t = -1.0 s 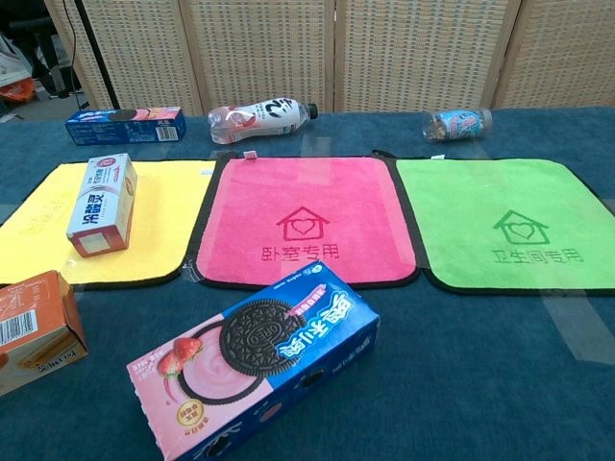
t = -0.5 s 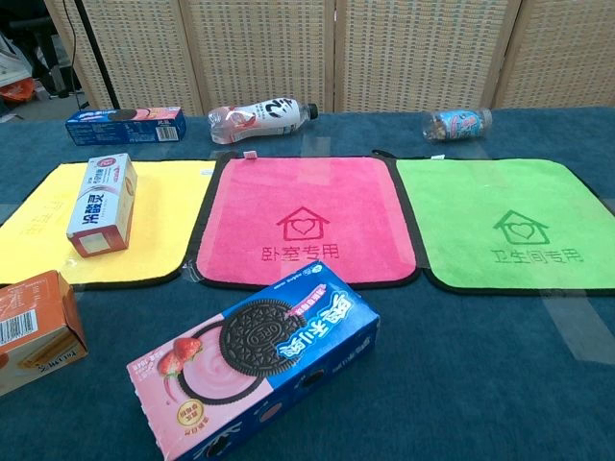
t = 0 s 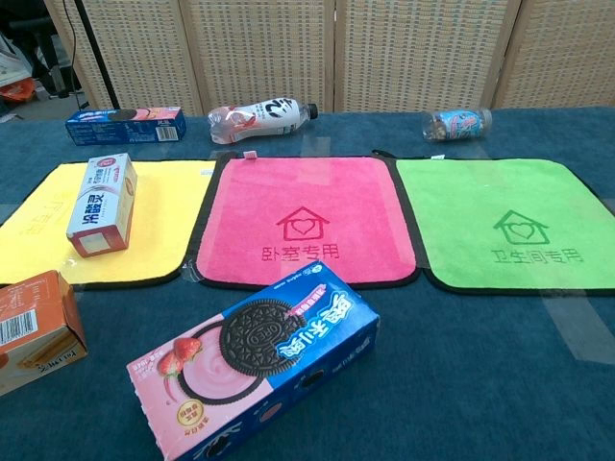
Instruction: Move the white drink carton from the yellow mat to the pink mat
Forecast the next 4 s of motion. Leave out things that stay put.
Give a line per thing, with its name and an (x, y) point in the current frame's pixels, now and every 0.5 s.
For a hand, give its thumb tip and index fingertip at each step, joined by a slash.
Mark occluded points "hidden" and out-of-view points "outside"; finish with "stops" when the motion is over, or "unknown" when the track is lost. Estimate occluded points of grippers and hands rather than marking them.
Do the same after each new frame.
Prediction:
white and pink carton: (102, 204) (102, 204) (102, 204) (116, 207) (174, 209) (235, 211) (287, 213) (294, 214) (294, 214)
five-fingered robot hand: outside outside (67, 156)/(56, 146) (121, 167)/(106, 154) (196, 173)/(173, 153) (268, 176)/(236, 153) (331, 182)/(289, 157) (291, 161)/(256, 122) (102, 148)/(93, 62)

